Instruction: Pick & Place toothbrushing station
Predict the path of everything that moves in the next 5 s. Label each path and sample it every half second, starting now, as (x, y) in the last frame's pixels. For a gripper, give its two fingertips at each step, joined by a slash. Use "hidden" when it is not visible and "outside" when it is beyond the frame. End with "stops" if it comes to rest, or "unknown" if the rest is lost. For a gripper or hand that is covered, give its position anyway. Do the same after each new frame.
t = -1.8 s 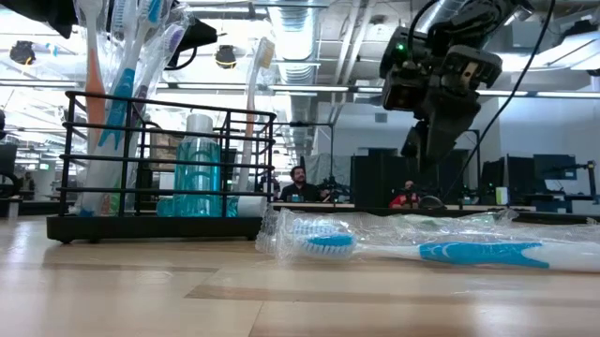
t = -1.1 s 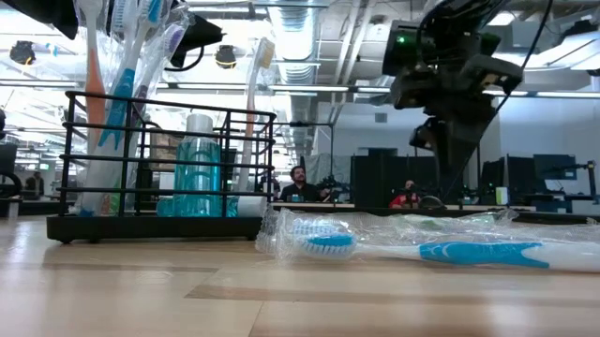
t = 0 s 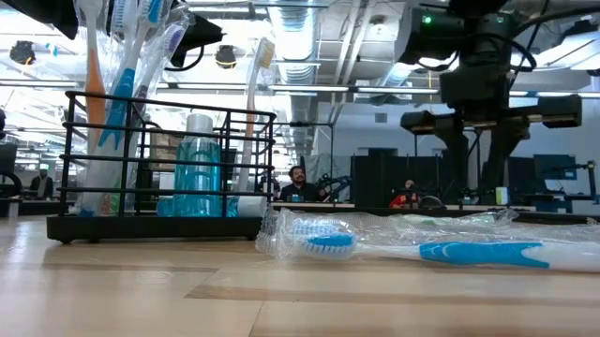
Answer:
wrapped green toothbrush: (452, 221) (451, 221) (450, 221) (448, 216) (444, 208) (436, 196) (403, 168) (370, 138) (345, 101) (302, 41) (279, 23)
robot's right gripper: (486, 191)/(464, 190) (486, 222)/(464, 220) (468, 224)/(448, 219) (455, 224)/(443, 221) (452, 224)/(452, 224) (439, 200)/(439, 200) (398, 154)/(398, 154) (369, 111)/(369, 111) (344, 67)/(344, 67) outside outside

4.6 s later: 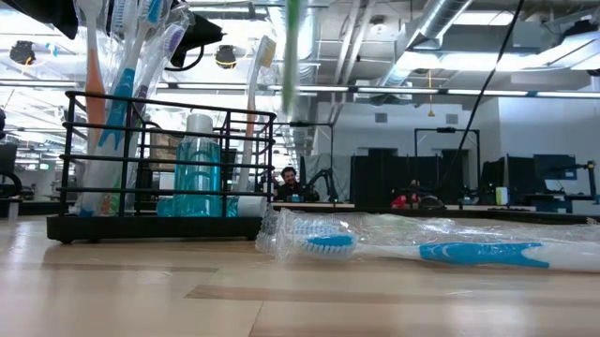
wrapped green toothbrush: (292, 28) (276, 22) (263, 22) (258, 32) (255, 45) (262, 71) (257, 92) (255, 97) (251, 101) stops
robot's right gripper: outside outside outside outside outside (284, 5)/(284, 5) (282, 30)/(282, 30) (275, 36)/(275, 36) (272, 52)/(272, 52) (288, 38)/(280, 45) (315, 71)/(307, 80)

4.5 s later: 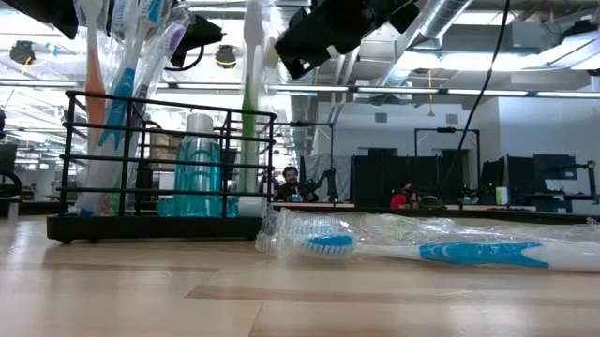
wrapped green and white toothbrush: (405, 223) (405, 223) (405, 223) (405, 223) (405, 223) (405, 223) (406, 223) (406, 223) (407, 223) (382, 186) (356, 150)
robot's right gripper: (288, 38)/(280, 45) (315, 71)/(307, 80) (373, 100)/(365, 110) (412, 122)/(405, 132) (422, 157)/(409, 159) (424, 212)/(411, 212) (427, 224)/(414, 224) (428, 235)/(415, 235) (421, 232)/(420, 232) (388, 191)/(388, 191) (358, 126)/(358, 126)

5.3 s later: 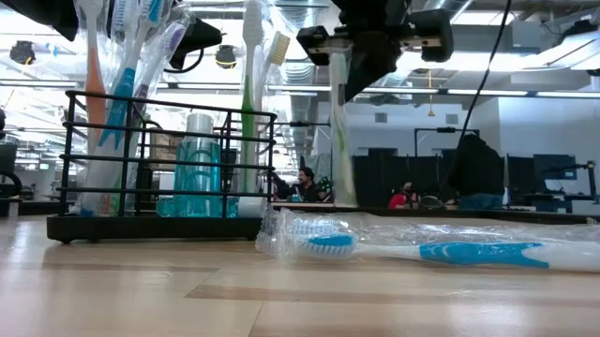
wrapped green and white toothbrush: (341, 128) (318, 90) (294, 52) (274, 45) (269, 51) (268, 58) (267, 69) (266, 85) (264, 99) (266, 105) (266, 106)
orange toothbrush with yellow bristles: (253, 122) (251, 121) (250, 120) (240, 117) (235, 115) stops
robot's right gripper: (338, 104)/(338, 104) (318, 74)/(318, 74) (301, 7)/(301, 7) outside outside outside (279, 12)/(279, 12) (279, 26)/(279, 26) (278, 61)/(278, 61) (290, 56)/(290, 56) (298, 50)/(298, 50)

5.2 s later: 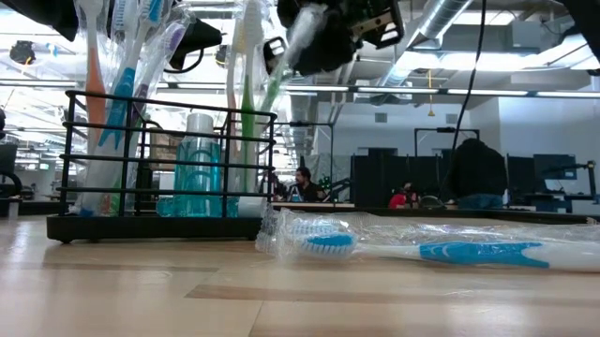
wrapped green and white toothbrush: (265, 106) (263, 111) (256, 116) stops
robot's left gripper: (222, 40)/(220, 36) (222, 40)/(220, 36) (222, 40)/(220, 36) (222, 40)/(220, 36) (222, 40)/(220, 36) (222, 40)/(220, 37) (220, 52)/(218, 48) stops
robot's right gripper: (292, 61)/(292, 61) (287, 69)/(287, 69) (274, 74)/(274, 74) (273, 82)/(262, 92) (292, 112)/(283, 119) (366, 135)/(361, 145) (399, 119)/(390, 132) (400, 81)/(387, 98) (381, 139)/(368, 154) (391, 215)/(380, 217) (394, 268)/(382, 263)

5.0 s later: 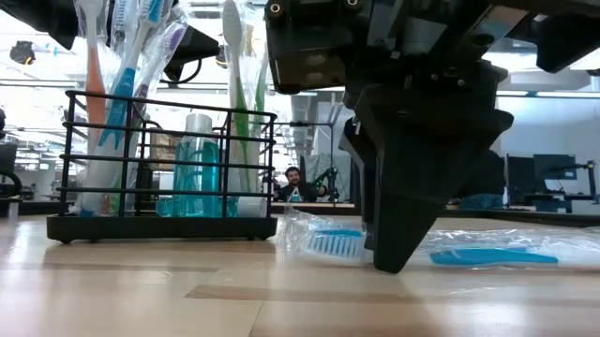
wrapped blue and white toothbrush: (467, 253) (461, 251) (450, 198) (439, 106) (436, 80) (417, 51) (359, 33) (302, 22) (282, 32) (262, 41) (250, 47)
robot's right gripper: (394, 268)/(382, 263) (381, 255)/(377, 254) (369, 198)/(368, 198) (369, 111)/(369, 111) (377, 74)/(377, 74) (387, 34)/(387, 34) outside outside outside outside outside

